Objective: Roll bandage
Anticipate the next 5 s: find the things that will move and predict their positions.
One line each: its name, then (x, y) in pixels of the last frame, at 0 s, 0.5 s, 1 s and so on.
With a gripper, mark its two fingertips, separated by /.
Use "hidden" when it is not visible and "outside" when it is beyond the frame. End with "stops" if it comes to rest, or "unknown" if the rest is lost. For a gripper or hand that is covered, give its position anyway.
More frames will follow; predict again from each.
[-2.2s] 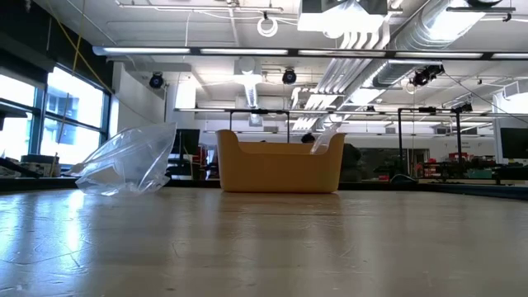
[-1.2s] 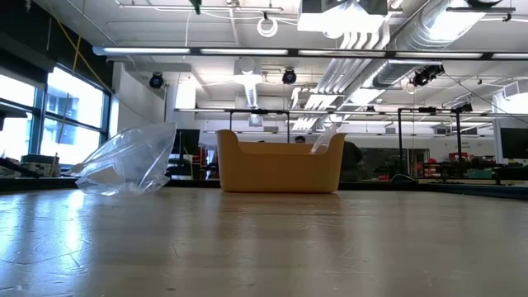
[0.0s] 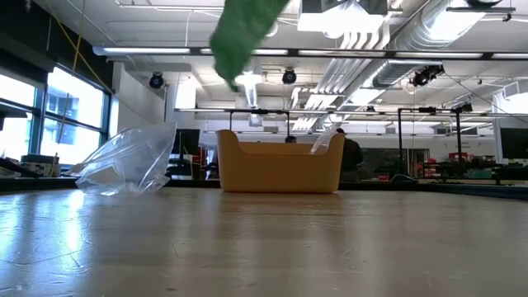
green bandage: (244, 33) (277, 33) (248, 31) (244, 35) (223, 16) (205, 2) hidden hidden hidden hidden (271, 58)
robot's right gripper: outside outside/(344, 9) outside outside outside outside/(286, 15) outside outside outside outside (202, 118)/(202, 118)

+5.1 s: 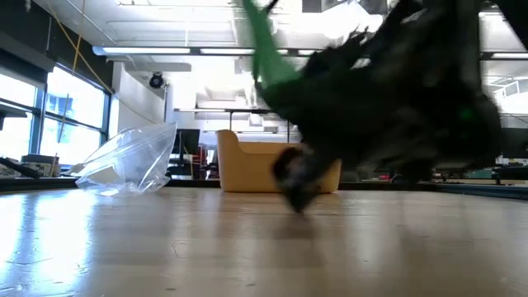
green bandage: (271, 58) hidden (157, 81) (206, 82) (232, 108) (229, 120) (240, 123) (261, 126) (282, 130) (285, 138) (285, 147)
robot's left gripper: outside outside outside outside outside outside outside outside outside outside (246, 20)/(246, 20)
robot's right gripper: (261, 100)/(261, 100) outside (328, 77)/(310, 122) (380, 1)/(362, 39) (338, 31)/(335, 67) (228, 173)/(252, 185) (283, 235)/(284, 235) (355, 224)/(355, 224) (397, 180)/(397, 180) outside (427, 208)/(427, 208)

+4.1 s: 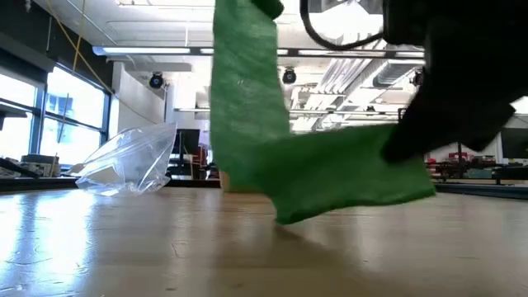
green bandage: (285, 130) (285, 139) (285, 148) (285, 157) (302, 136) (314, 130) (312, 130) (309, 129) (312, 127) (326, 126) (328, 128)
robot's left gripper: outside outside (246, 27)/(246, 27) (255, 24)/(255, 24) outside outside outside outside outside outside outside
robot's right gripper: (388, 164)/(388, 164) outside (427, 211)/(426, 212) (429, 92)/(417, 105) outside outside outside outside outside outside outside

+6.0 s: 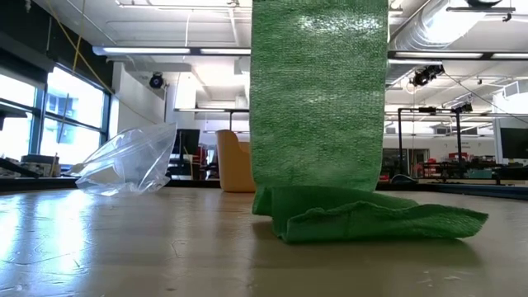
green bandage: (328, 128) (321, 127) (321, 125) (324, 125) (318, 127) (301, 137) (282, 153) (326, 98) (384, 29) (380, 35) (394, 36)
robot's left gripper: outside outside outside outside outside outside (263, 35)/(264, 35) (253, 62)/(253, 62) (226, 56)/(226, 55) (211, 47)/(211, 46) (215, 33)/(215, 32)
robot's right gripper: outside outside outside outside outside (472, 1)/(414, 32) (344, 249)/(322, 238) outside outside stops

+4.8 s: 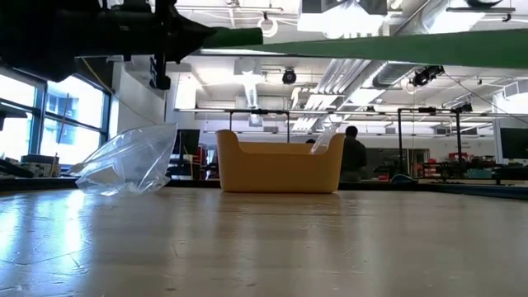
green bandage: (400, 46) (384, 20) (353, 7) (342, 8) (351, 21) (266, 132) (270, 137) (274, 142) (380, 45) (254, 37) (301, 74)
robot's left gripper: (214, 36)/(215, 35) (217, 25)/(217, 25) (224, 6)/(224, 6) (229, 5)/(229, 4) (230, 2)/(230, 2) outside outside outside (236, 30)/(236, 29) (223, 21)/(223, 21) (257, 81)/(257, 81)
robot's right gripper: outside outside outside outside outside outside outside (376, 236)/(344, 217) outside outside outside

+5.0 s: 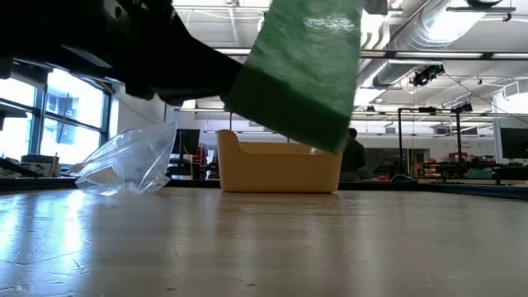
green bandage: (301, 74) (324, 38) (313, 51) (318, 51) hidden hidden (371, 7) hidden (309, 173) (272, 177) (266, 183)
robot's left gripper: (257, 81)/(257, 81) outside (260, 86)/(260, 85) (287, 70)/(287, 69) (324, 24)/(324, 24) outside outside outside (325, 10)/(325, 9) (280, 104)/(280, 104) (260, 128)/(260, 128)
robot's right gripper: outside outside outside outside outside outside (406, 51)/(406, 53) outside outside (388, 82)/(349, 100) (274, 258)/(268, 251)

